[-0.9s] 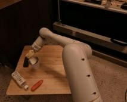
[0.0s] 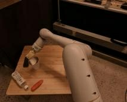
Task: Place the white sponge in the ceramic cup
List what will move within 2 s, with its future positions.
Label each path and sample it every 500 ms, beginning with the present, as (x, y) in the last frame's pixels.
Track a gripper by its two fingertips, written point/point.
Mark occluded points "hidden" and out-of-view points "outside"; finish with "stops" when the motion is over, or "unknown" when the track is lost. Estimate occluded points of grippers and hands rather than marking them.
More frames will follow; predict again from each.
robot's right gripper: (29, 58)/(27, 60) (29, 58)/(27, 61) (30, 58)/(27, 61) (31, 57)/(27, 62) (31, 56)/(27, 63)

